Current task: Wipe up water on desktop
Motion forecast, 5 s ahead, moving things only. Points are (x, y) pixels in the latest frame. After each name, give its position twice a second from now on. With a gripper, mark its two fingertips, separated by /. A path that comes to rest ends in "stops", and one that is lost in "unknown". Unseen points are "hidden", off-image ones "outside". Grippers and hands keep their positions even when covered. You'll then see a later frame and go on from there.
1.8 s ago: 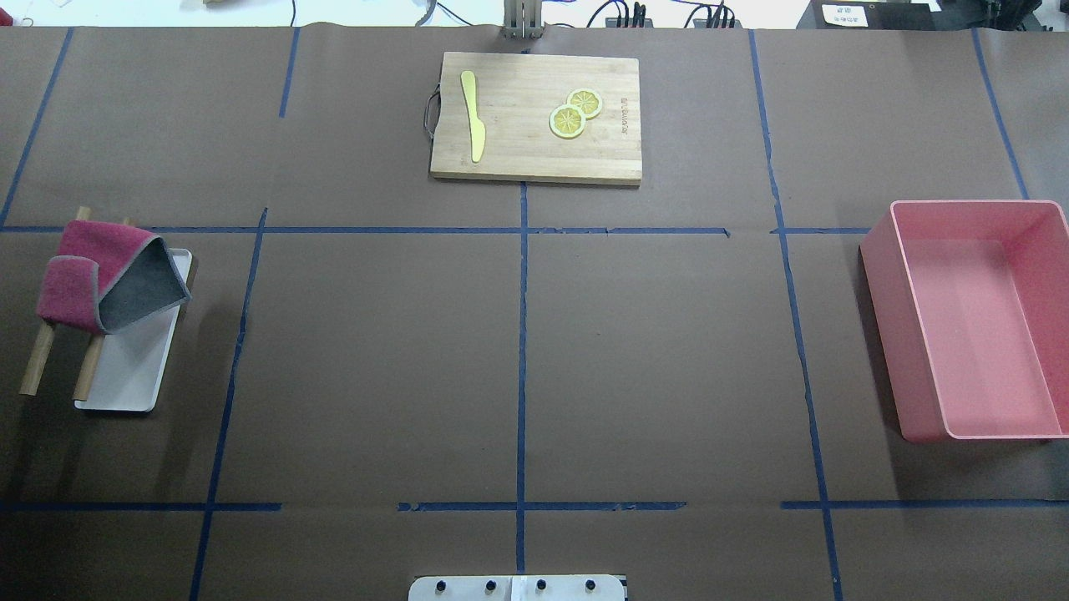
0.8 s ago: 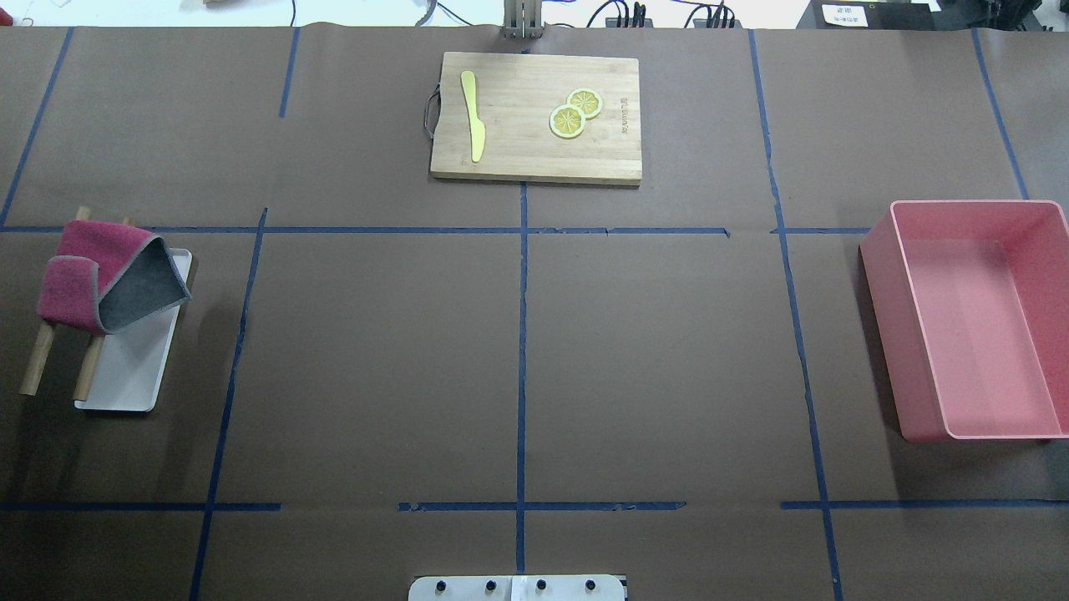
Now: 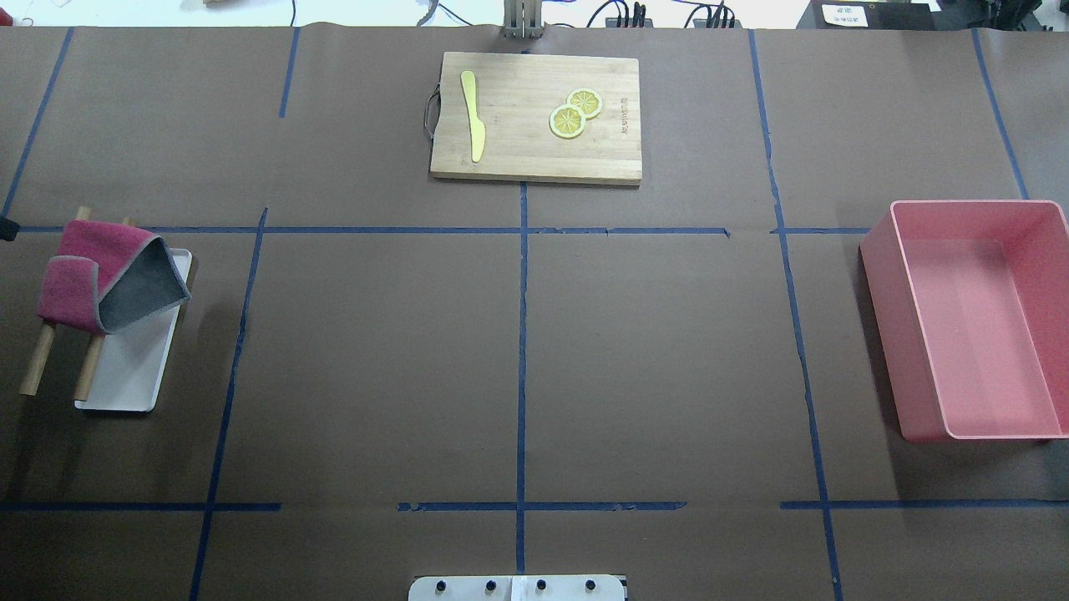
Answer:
pink and grey cloth: (110, 277) (110, 277) (110, 277) (110, 277) (110, 277) (107, 273) (102, 261) (77, 208) (54, 141) (131, 109) (236, 154)
robot's left gripper: outside/(9, 233) (5, 235)/(55, 235) (28, 249)/(74, 251) (38, 254)/(75, 255) (48, 257)/(70, 258) (55, 258)/(64, 258) (51, 248)/(53, 248) (15, 200)/(17, 200) (2, 116)/(5, 115) (82, 79)/(85, 78) (200, 132)/(203, 131)
robot's right gripper: outside outside outside outside outside outside outside outside outside outside (935, 112)/(990, 105)

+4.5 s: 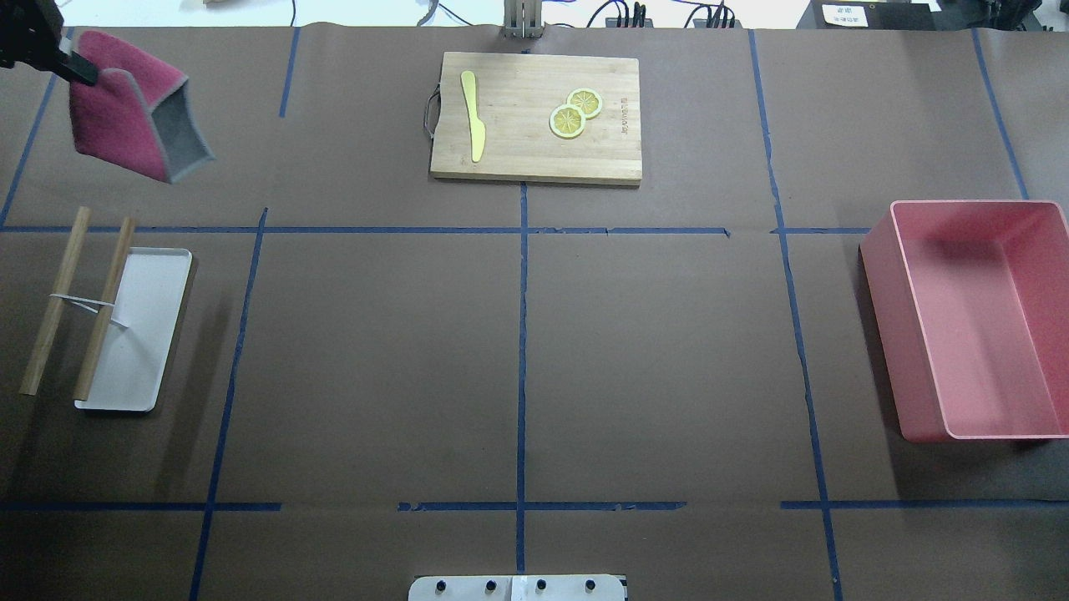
pink and grey cloth: (134, 109) (239, 156) (325, 178) (409, 197) (477, 213) (500, 216) (518, 225) (529, 236) (525, 237) (517, 247) (520, 247)
robot's left gripper: (86, 80)/(88, 79) (204, 134)/(206, 133) (298, 160)/(301, 159) (382, 170)/(384, 168) (457, 188)/(459, 186) (477, 185)/(479, 183) (500, 210)/(503, 208) (507, 216)/(510, 214) (506, 215)/(508, 213) (502, 217)/(510, 210) (469, 220)/(521, 175)
robot's right gripper: outside (929, 111)/(984, 104) (711, 130)/(771, 111) (575, 191)/(639, 162) (538, 233)/(599, 195) (513, 277)/(571, 231) (503, 291)/(561, 244) (506, 289)/(562, 244) (527, 276)/(543, 263) (530, 278)/(534, 275) (530, 276)/(534, 273)

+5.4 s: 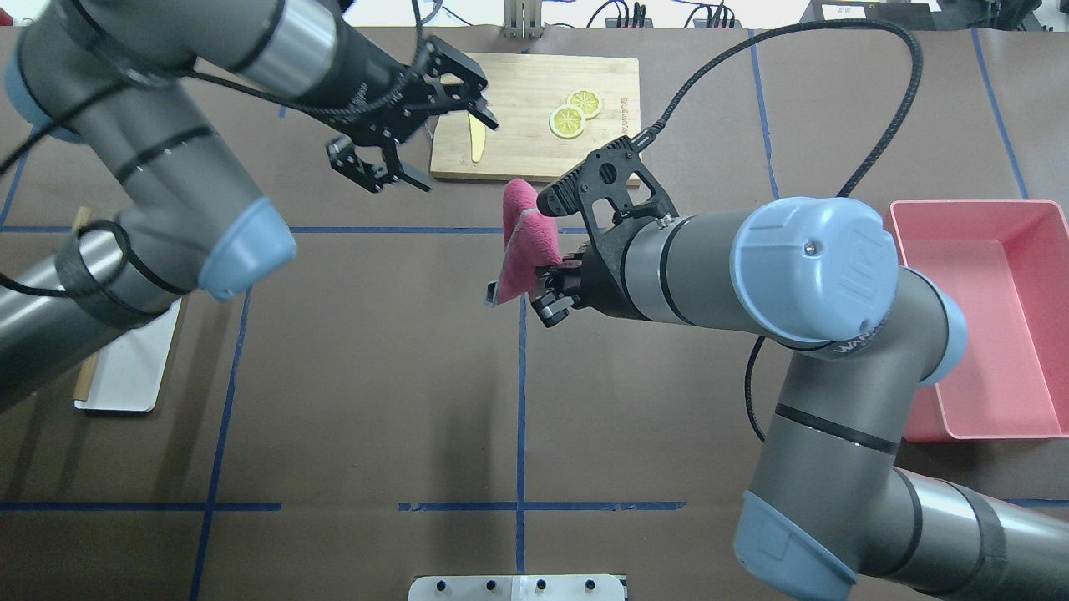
pink and grey cloth: (526, 244) (586, 270) (654, 302) (681, 339) (691, 374) (716, 352) (757, 284) (732, 283) (689, 316) (672, 366) (665, 402)
robot's left gripper: (423, 178)/(482, 122) (284, 115)/(344, 65) (132, 50)/(192, 14) outside/(35, 40) outside outside outside outside stops
robot's right gripper: (544, 276)/(547, 273) (602, 299)/(606, 296) (669, 317)/(673, 314) (691, 331)/(695, 329) (699, 375)/(703, 374) (743, 340)/(747, 339) (788, 267)/(792, 266) (765, 268)/(768, 267) (701, 345)/(704, 345) (665, 442)/(669, 441) (703, 390)/(707, 390)

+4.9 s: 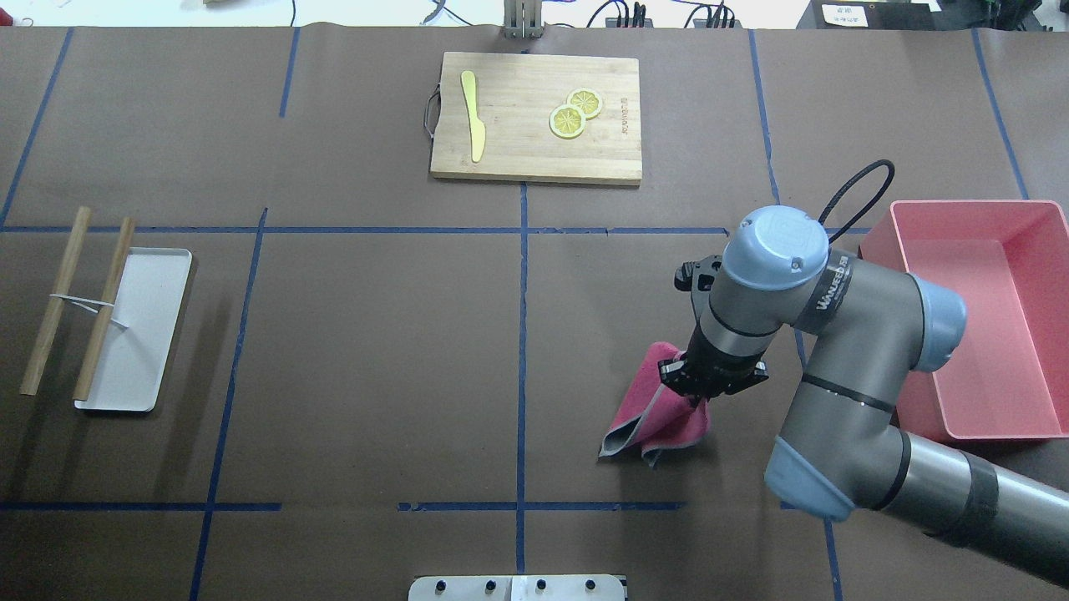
pink and grey cloth: (658, 409) (714, 348) (769, 286) (798, 243) (967, 224) (1030, 249) (997, 294) (965, 319) stops
robot's right gripper: (694, 403)/(698, 403) (766, 319)/(770, 319) (801, 265)/(805, 265) (862, 200)/(867, 200) (1015, 195)/(1020, 194) outside outside outside outside outside outside

